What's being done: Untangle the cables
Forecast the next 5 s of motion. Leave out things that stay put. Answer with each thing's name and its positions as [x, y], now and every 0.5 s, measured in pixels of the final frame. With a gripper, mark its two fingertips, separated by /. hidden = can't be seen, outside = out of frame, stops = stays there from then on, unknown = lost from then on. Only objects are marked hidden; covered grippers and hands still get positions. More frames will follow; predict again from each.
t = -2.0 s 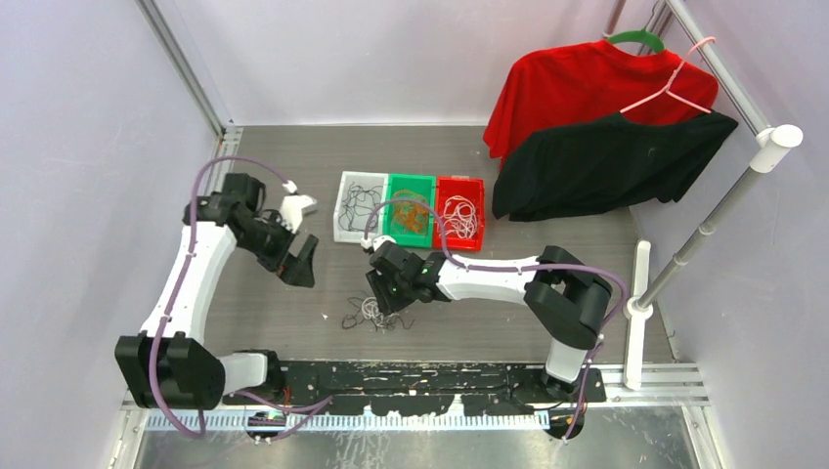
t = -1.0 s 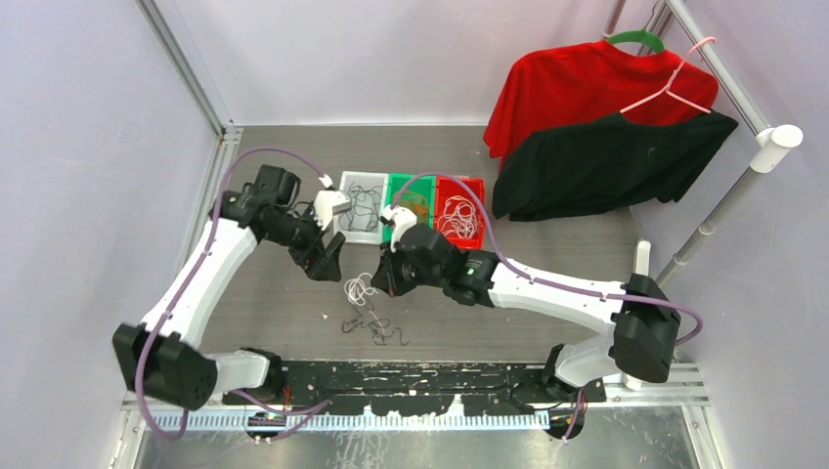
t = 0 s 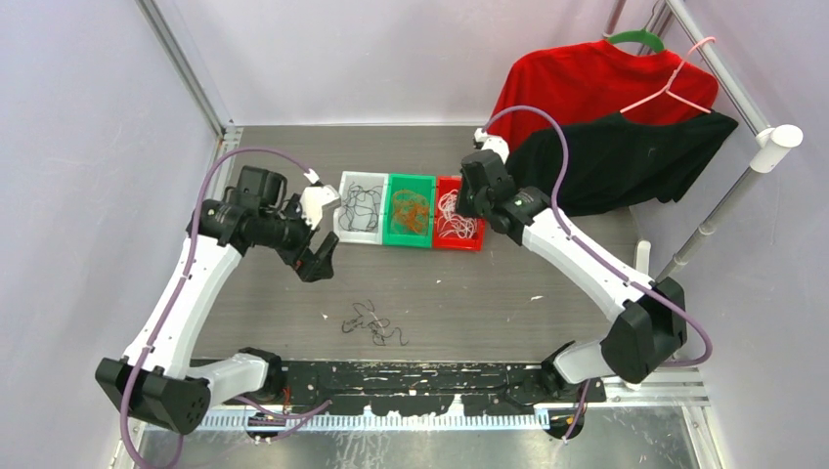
black cable: [373, 324] [373, 324] [373, 324] [373, 324] [373, 324] [373, 324] [367, 321] [352, 298] [340, 275] [333, 278] [331, 282]
robot's left gripper: [311, 246]/[333, 273] [294, 238]/[323, 260] [279, 238]/[310, 260] [265, 239]/[297, 257] [268, 239]/[299, 257] [270, 243]/[300, 262] [271, 244]/[300, 264] [290, 249]/[314, 270] [319, 254]/[335, 282] [331, 255]/[340, 267] [324, 254]/[326, 256]
robot's right gripper: [459, 202]/[459, 202] [467, 204]/[471, 204] [453, 202]/[469, 202] [392, 234]/[428, 225] [381, 303]/[406, 289] [375, 314]/[394, 302] [384, 323]/[389, 319] [366, 290]/[366, 290] [353, 272]/[353, 272] [344, 276]/[344, 276] [361, 285]/[362, 285]

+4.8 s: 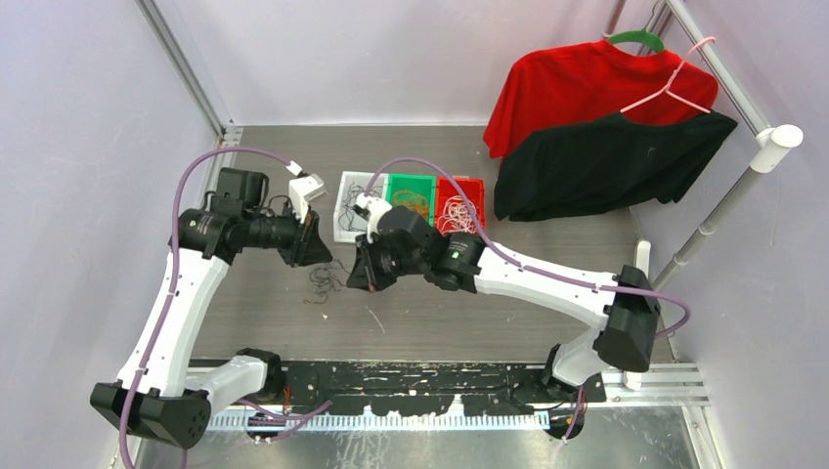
black cable: [325, 281] [339, 283] [340, 279] [331, 279] [326, 275] [321, 271] [321, 273] [319, 276] [323, 271] [326, 260] [331, 250]
robot's left gripper: [331, 254]/[333, 256] [320, 247]/[335, 270] [338, 265]/[348, 282] [337, 261]/[338, 262] [332, 254]/[333, 254] [331, 256]/[331, 257] [334, 254]/[335, 255] [332, 266]/[332, 267] [331, 256]/[331, 257] [323, 241]/[324, 242] [340, 216]/[340, 217]
robot's right gripper: [349, 283]/[350, 283] [362, 283]/[362, 283] [351, 279]/[351, 279] [350, 279]/[350, 279] [338, 266]/[358, 258] [332, 259]/[350, 251] [319, 265]/[334, 253] [325, 253]/[338, 243] [324, 266]/[340, 255] [386, 291]/[401, 282] [433, 294]/[465, 285]

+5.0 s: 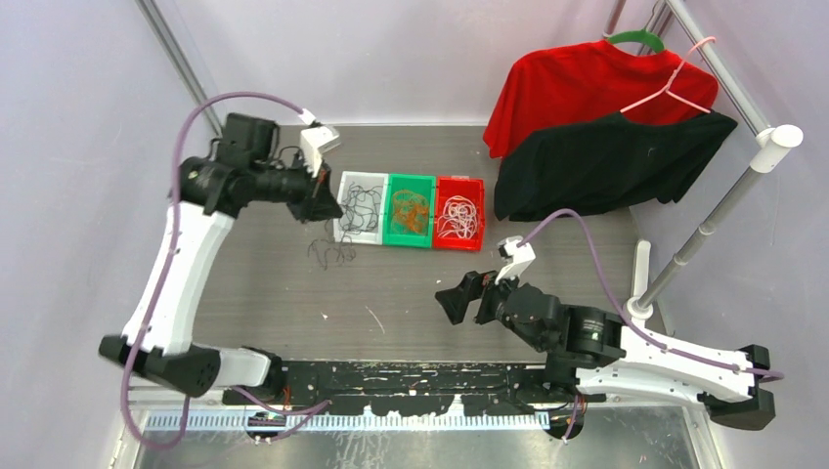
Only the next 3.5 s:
black cable: [332, 249] [359, 208] stops
robot's left gripper: [342, 211]/[343, 212] [356, 182]/[357, 182] [348, 178]/[370, 193] [268, 194]/[301, 200] [282, 241]/[314, 243] [283, 237]/[315, 240] [285, 226]/[318, 230] [284, 228]/[318, 232]
robot's right gripper: [437, 293]/[470, 284] [476, 278]/[513, 278] [471, 274]/[512, 274] [507, 241]/[545, 255] [559, 235]/[592, 257] [545, 224]/[579, 239] [542, 223]/[575, 236] [538, 225]/[572, 237]

